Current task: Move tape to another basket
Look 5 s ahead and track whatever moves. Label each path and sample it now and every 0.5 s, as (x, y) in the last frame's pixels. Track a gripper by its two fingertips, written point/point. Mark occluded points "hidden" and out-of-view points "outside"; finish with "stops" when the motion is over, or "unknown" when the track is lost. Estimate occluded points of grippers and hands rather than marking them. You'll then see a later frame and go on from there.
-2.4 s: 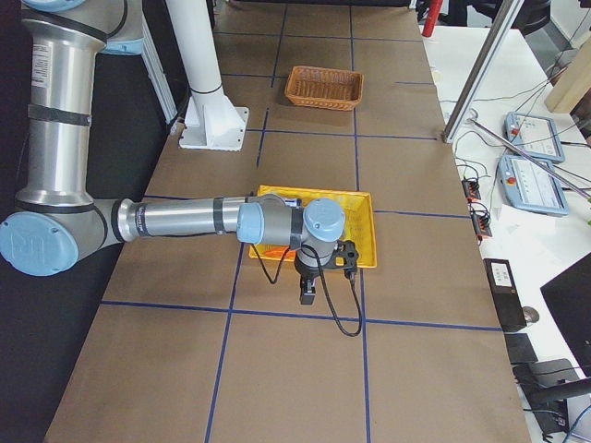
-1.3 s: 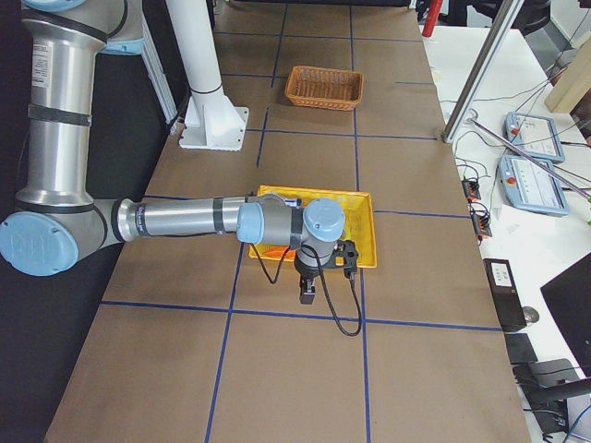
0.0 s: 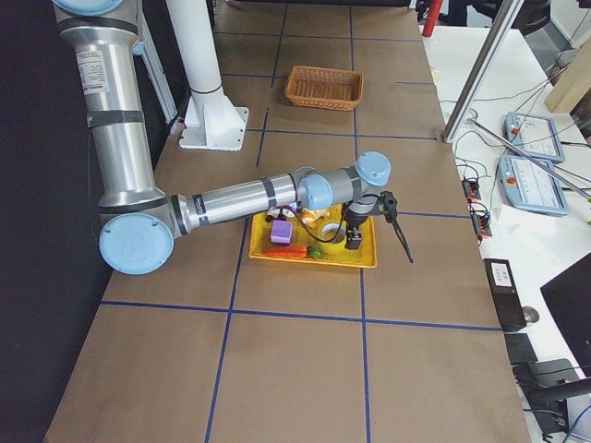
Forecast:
yellow tape roll: (332, 238) (332, 238) (332, 238) (332, 238) (332, 238) (332, 238) (335, 223) (342, 181) (327, 127) (307, 79) (281, 52)
robot's left gripper: outside outside outside outside outside outside outside outside outside (317, 18)/(320, 11) (288, 28)/(294, 9)
robot's right gripper: (344, 222)/(348, 247) (353, 224)/(357, 248) (344, 228)/(348, 253) (334, 229)/(339, 251) (330, 238)/(337, 257) (332, 244)/(336, 254) (336, 238)/(338, 243) (340, 185)/(340, 190) (326, 127)/(325, 133) (305, 94)/(303, 99) (278, 65)/(277, 70)

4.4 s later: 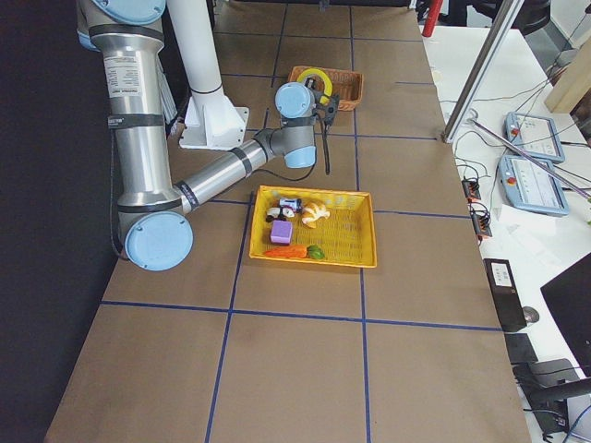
yellow tape roll: (314, 86) (288, 59) (274, 40) (269, 27) (268, 25) (267, 24) (267, 24) (268, 25) (270, 26) (275, 28) (281, 32)
robot's left gripper: (323, 12)/(326, 8) (295, 29)/(300, 12) (276, 19)/outside (270, 15)/outside (271, 19)/outside (271, 20)/outside (271, 19)/outside (275, 10)/(275, 9) (275, 9)/(275, 8) (275, 5)/(276, 5) (283, 15)/(283, 15)
robot's right gripper: (311, 101)/(310, 106) (285, 72)/(284, 77) (267, 53)/(266, 58) (265, 40)/(264, 45) (265, 36)/(263, 41) (263, 36)/(262, 41) (263, 36)/(261, 41) (264, 38)/(262, 44) (269, 35)/(260, 57) (270, 39)/(262, 62) (272, 46)/(265, 69)

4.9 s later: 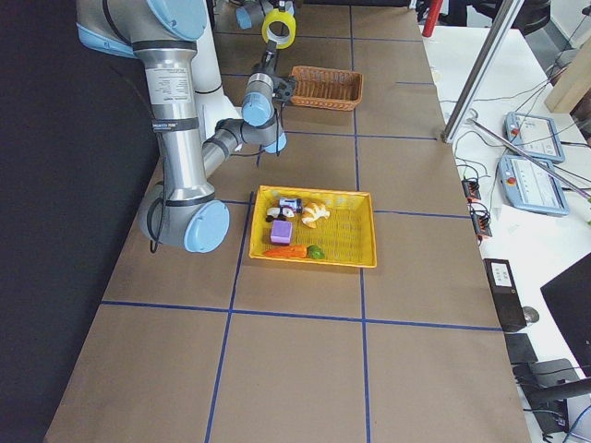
yellow tape roll: (279, 30) (293, 48) (307, 66) (316, 77) (320, 79) (323, 82) (323, 86) stops
robot's left gripper: (282, 14)/(283, 14) (296, 32)/(296, 32) (309, 65)/(309, 65) (320, 76)/(320, 76) (323, 77)/(323, 77) (324, 84)/(324, 84) (323, 91)/(323, 91) (321, 91)/(321, 93) (329, 67)/(327, 77) (340, 24)/(334, 35) outside/(341, 1)
robot's right gripper: (272, 44)/(264, 68) (287, 66)/(280, 89) (312, 107)/(308, 131) (333, 135)/(330, 159) (349, 153)/(348, 179) (355, 163)/(356, 189) (355, 162)/(356, 189) (354, 161)/(356, 187) (352, 169)/(353, 196) (339, 217)/(343, 244) (334, 245)/(343, 274)

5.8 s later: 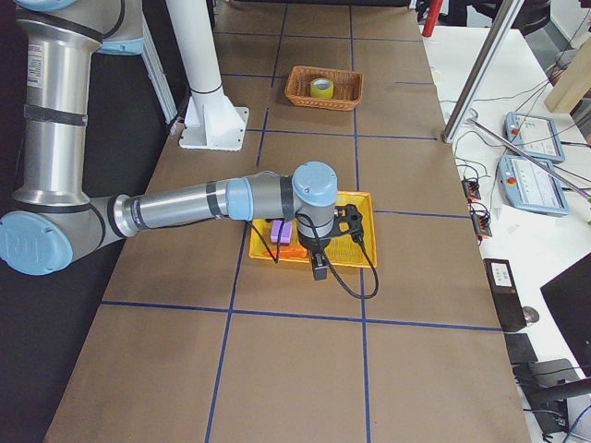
robot's right gripper: (312, 244)/(319, 275) (306, 248)/(312, 278) (301, 252)/(306, 282) (298, 254)/(303, 284) (299, 251)/(304, 281) (299, 254)/(304, 285) (299, 255)/(304, 285) (299, 257)/(303, 288) (301, 257)/(306, 287) (302, 259)/(306, 290) (302, 261)/(306, 292)

